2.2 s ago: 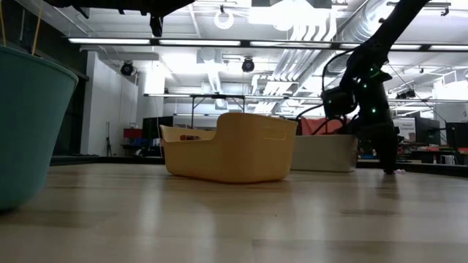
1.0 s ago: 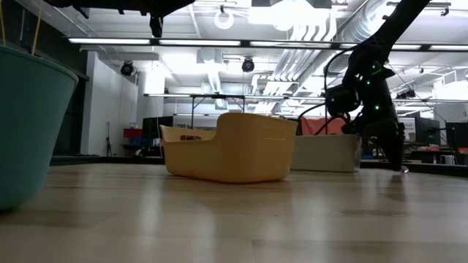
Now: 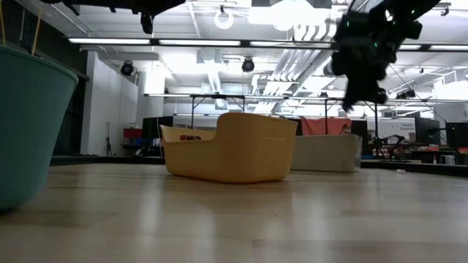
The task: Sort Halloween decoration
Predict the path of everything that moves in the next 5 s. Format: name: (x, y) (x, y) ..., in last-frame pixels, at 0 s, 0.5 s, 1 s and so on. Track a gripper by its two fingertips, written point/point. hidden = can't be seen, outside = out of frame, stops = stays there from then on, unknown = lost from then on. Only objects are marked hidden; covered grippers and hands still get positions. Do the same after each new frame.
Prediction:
robot's left gripper: outside (186, 2)/(186, 2) outside outside outside outside outside outside outside outside outside
robot's right gripper: (346, 109)/(346, 109) (274, 28)/(274, 28) outside outside (288, 94)/(288, 94) (307, 144)/(307, 144) (310, 152)/(311, 152) (303, 146)/(313, 148) (331, 97)/(340, 98) (378, 133)/(379, 134) (352, 141)/(353, 141)

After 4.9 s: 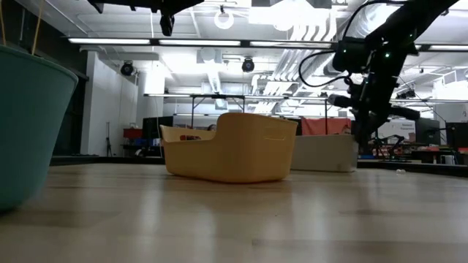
small white decoration: (401, 171) (401, 171) (401, 171) (401, 171) (401, 171) (400, 171) (380, 146) (347, 102) (315, 59) hidden hidden
robot's left gripper: outside (203, 1)/(203, 1) (202, 5)/(202, 5) (202, 5)/(202, 5) (202, 6)/(202, 6) (202, 6)/(202, 6) (202, 6)/(202, 6) (202, 6)/(202, 6) (201, 10)/(201, 10) outside outside
robot's right gripper: (360, 142)/(360, 142) (371, 144)/(371, 144) (400, 151)/(401, 151) (393, 164)/(405, 164) (399, 179)/(411, 178) (403, 179)/(406, 179) (404, 179)/(405, 179) (397, 165)/(397, 165) (331, 95)/(331, 95) outside outside

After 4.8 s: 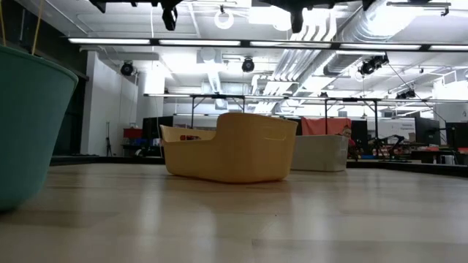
robot's left gripper: outside outside outside outside outside outside (203, 6)/(203, 6) (202, 6)/(202, 6) outside outside outside
robot's right gripper: outside outside (238, 31)/(238, 32) (237, 125)/(237, 124) (230, 140)/(229, 140) (237, 139)/(224, 133) (299, 117)/(298, 117) (272, 67)/(272, 67) outside outside outside

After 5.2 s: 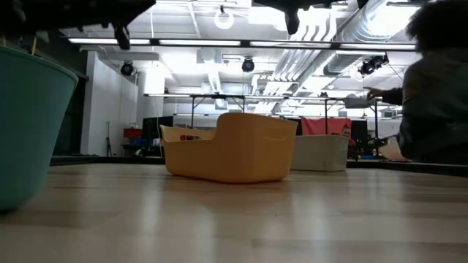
robot's left gripper: outside (143, 25)/(143, 25) (139, 20)/(139, 20) (140, 67)/(140, 67) (130, 81)/(130, 80) (126, 57)/(126, 57) (122, 80)/(122, 80) (121, 66)/(121, 66) (120, 61)/(120, 61) stops
robot's right gripper: outside (254, 3)/(254, 3) (255, 7)/(255, 7) outside outside outside outside (363, 15)/(363, 15) (357, 53)/(357, 53) (362, 107)/(362, 107) (365, 82)/(365, 82)

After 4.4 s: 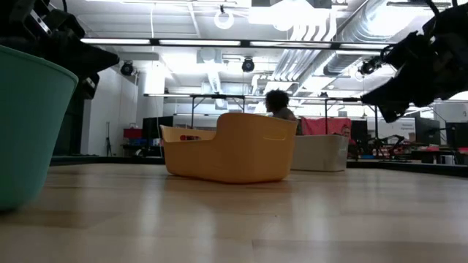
robot's right gripper: (360, 100)/(360, 100) (364, 101)/(364, 101) (372, 43)/(372, 43) (373, 50)/(373, 50) stops

